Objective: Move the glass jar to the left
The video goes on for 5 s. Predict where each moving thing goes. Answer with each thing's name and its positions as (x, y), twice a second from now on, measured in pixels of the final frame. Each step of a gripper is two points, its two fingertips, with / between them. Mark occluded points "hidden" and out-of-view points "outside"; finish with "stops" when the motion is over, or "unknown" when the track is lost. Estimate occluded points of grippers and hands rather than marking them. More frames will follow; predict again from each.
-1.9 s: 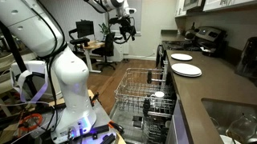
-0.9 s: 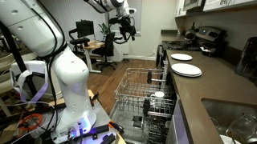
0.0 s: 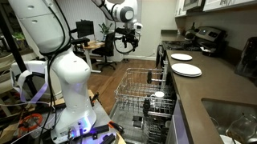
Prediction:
gripper: (134, 51)/(126, 48) (129, 61)/(122, 57) (127, 65)/(119, 62) (128, 69)/(120, 66) (127, 70)/(120, 67) (127, 76)/(120, 73) (127, 81)/(120, 79) (126, 83)/(119, 81) stops

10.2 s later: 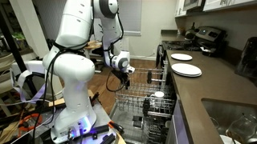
clear glass jar: (126, 92) (126, 92) (126, 92) (126, 92) (125, 91) (126, 89) (127, 87) (127, 86) (127, 86) (127, 84) (129, 81)
gripper: (126, 89)/(122, 85) (126, 89)/(122, 86) (126, 89)/(122, 85) (126, 89)/(122, 86) (126, 88)/(122, 85) (127, 86)/(123, 83) (128, 84)/(124, 81) (128, 83)/(124, 80) (128, 83)/(123, 80) (127, 81)/(123, 79) (130, 78)/(125, 77)

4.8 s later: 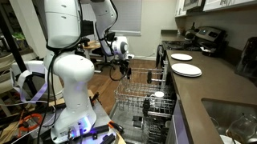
clear glass jar: (127, 82) (131, 80) (135, 78) (139, 76) (141, 74) stops
gripper: (128, 79)/(124, 77) (132, 78)/(127, 77) (136, 75)/(131, 74) (141, 72)/(135, 71) (143, 71)/(137, 70) (145, 71)/(138, 69) (145, 71)/(139, 70) stops

